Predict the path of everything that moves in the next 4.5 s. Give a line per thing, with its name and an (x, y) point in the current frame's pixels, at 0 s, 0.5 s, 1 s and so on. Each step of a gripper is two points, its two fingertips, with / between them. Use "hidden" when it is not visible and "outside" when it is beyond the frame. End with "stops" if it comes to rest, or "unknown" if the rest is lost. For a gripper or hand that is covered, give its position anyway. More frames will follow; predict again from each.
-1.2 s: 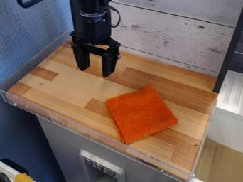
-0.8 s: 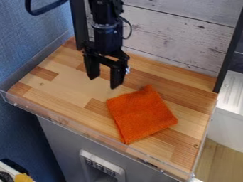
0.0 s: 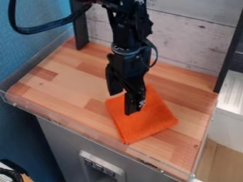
orange folded cloth: (140, 114) (140, 114) (140, 114) (140, 114) (140, 114) (141, 114) (143, 114) (147, 112) (142, 110) (137, 107)
black robot gripper: (115, 94)/(130, 114) (122, 96)/(135, 117) (129, 92)/(141, 111) (136, 97)/(145, 111) (143, 108)/(147, 114) (146, 116)/(148, 118) (146, 121)/(149, 123) (150, 117)/(155, 119) (139, 101)/(153, 106) (127, 86)/(151, 93)

